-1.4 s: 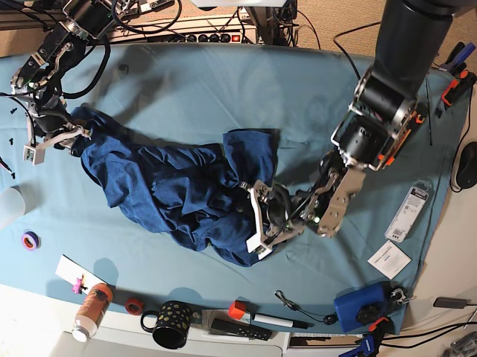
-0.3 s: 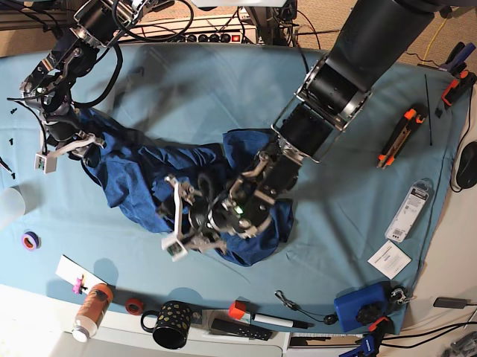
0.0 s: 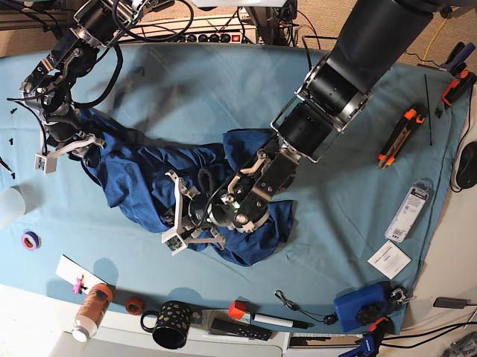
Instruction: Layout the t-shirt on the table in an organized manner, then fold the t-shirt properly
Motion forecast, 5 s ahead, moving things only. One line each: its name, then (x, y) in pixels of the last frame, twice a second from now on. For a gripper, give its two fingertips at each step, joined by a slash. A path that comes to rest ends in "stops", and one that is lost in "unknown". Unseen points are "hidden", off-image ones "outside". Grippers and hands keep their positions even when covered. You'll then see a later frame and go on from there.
dark blue t-shirt: (191, 190) (190, 186) (190, 182) (191, 173) (190, 177) (200, 181) (198, 185) (192, 191) (185, 217) (181, 220) (184, 222)
robot's left gripper: (167, 222)/(166, 220) (128, 200)/(127, 199) (136, 126)/(136, 125) (210, 108)/(210, 107) (243, 167)/(242, 166) (270, 263)/(269, 263) (243, 279)/(242, 278) (151, 292)/(150, 291) outside outside outside
robot's right gripper: (101, 159)/(87, 154) (100, 161)/(86, 156) (100, 161)/(86, 156) (99, 162)/(84, 156) (66, 169)/(51, 164) (44, 177)/(29, 173) (63, 176)/(48, 172) (89, 171)/(74, 168) (90, 172)/(75, 169) (115, 171)/(100, 168) (177, 161)/(161, 165)

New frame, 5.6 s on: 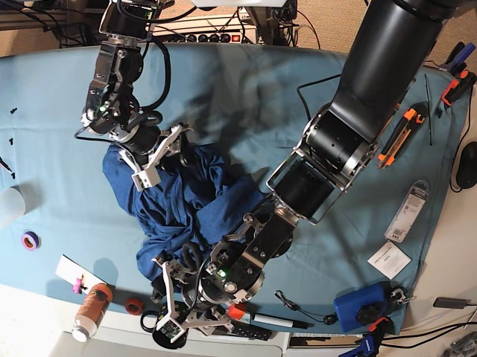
dark blue t-shirt: (190, 213) (189, 211) (190, 210) (191, 207) (195, 203) (195, 202) (213, 210) (235, 219) (254, 204) (254, 193) (255, 193)
robot's left gripper: (179, 326)/(156, 305) (181, 312)/(158, 292) (187, 246)/(167, 228) (188, 244)/(174, 234) (200, 230)/(184, 218) (160, 211)/(159, 210) (155, 240)/(155, 240) (196, 345)/(195, 345) outside outside (283, 312)/(282, 312)
robot's right gripper: (195, 155)/(179, 161) (160, 154)/(143, 160) (168, 136)/(167, 137) (176, 127)/(175, 128) (189, 110)/(187, 110) (189, 112)/(187, 113) (204, 127)/(202, 128) (274, 171)/(273, 172) (341, 204)/(339, 206) (325, 188)/(324, 191) (325, 178)/(323, 180)

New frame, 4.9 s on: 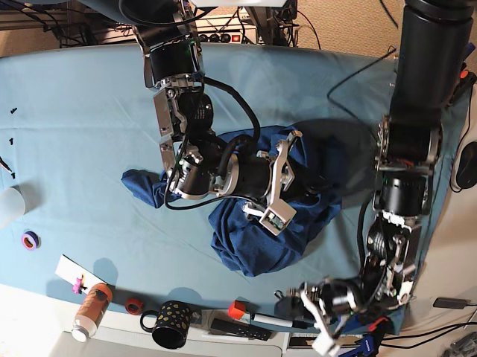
dark blue t-shirt: (255, 193) (255, 193) (261, 202) (267, 210) (278, 222) (288, 233) (282, 237) (300, 257) (281, 272) (241, 279) (273, 264)
robot's left gripper: (279, 323)/(278, 323) (288, 263)/(276, 258) (276, 243)/(271, 240) (273, 305)/(272, 304) outside outside outside outside outside stops
robot's right gripper: (325, 178)/(323, 180) (326, 177)/(324, 179) (324, 175)/(323, 177) (325, 176)/(323, 178) (328, 210)/(326, 212) (331, 249)/(330, 252) (329, 255)/(327, 257) (332, 335)/(330, 338) (233, 356)/outside outside (301, 308)/(298, 309)

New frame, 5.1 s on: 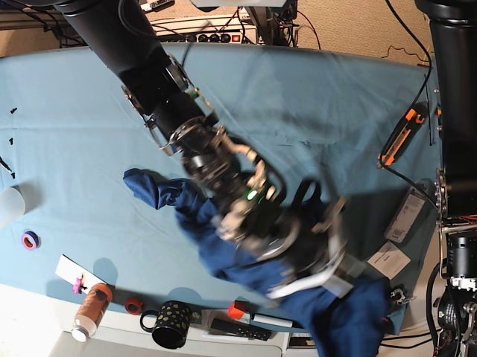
dark blue t-shirt: (283, 260) (274, 242) (246, 220) (231, 214) (220, 210) (221, 211) (223, 211) (206, 205) (164, 192) (155, 188) (154, 182)
robot's left gripper: outside outside (192, 314)/(191, 314) (162, 297)/(162, 297) (136, 288)/(136, 287) (131, 301)/(130, 300) (128, 276)/(111, 255) (154, 294)/(136, 275) (225, 249)/(210, 239) (227, 183)/(214, 175) (209, 193)/(199, 173)
robot's right gripper: (346, 274)/(344, 276) outside (182, 243)/(179, 243) (112, 209)/(109, 209) (111, 174)/(109, 173) (149, 130)/(147, 130) (175, 138)/(172, 138) (81, 177)/(79, 177) (35, 235)/(32, 235) (43, 234)/(41, 233) (18, 194)/(16, 193)

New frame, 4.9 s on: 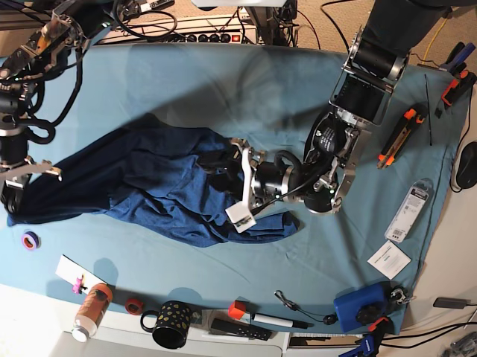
robot's left gripper: (211, 185)/(200, 168) (206, 179)/(198, 158) (191, 155)/(188, 132) (189, 139)/(184, 117) (148, 152)/(144, 128) (152, 160)/(149, 139) (164, 170)/(159, 151) (167, 170)/(163, 150) (145, 151)/(143, 130) (163, 161)/(159, 141) (172, 167)/(168, 148)
robot's right gripper: (23, 207)/(20, 206) (30, 171)/(28, 170) (29, 162)/(27, 161) stops

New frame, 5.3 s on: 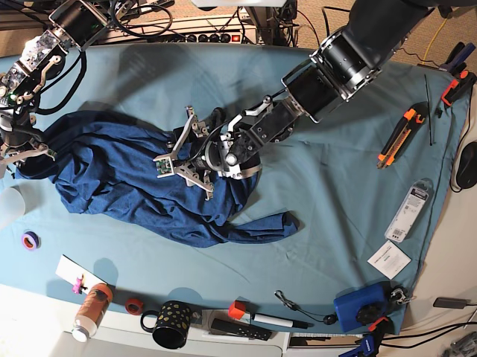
dark blue t-shirt: (151, 177) (151, 178) (154, 178) (163, 180) (168, 176) stops
robot's left gripper: (176, 168)/(171, 149) (171, 162)/(170, 157) (180, 151)/(179, 147) (214, 174)/(213, 170) (230, 154)/(229, 150) (228, 157)/(222, 135) (245, 185)/(233, 166) (240, 166)/(227, 150) (236, 155)/(225, 139) (215, 150)/(206, 133) (219, 152)/(212, 135)
robot's right gripper: (30, 159)/(28, 159) (30, 159)/(28, 159) (31, 161)/(30, 160) (51, 166)/(49, 166) (93, 157)/(91, 157) (98, 143)/(97, 143) stops

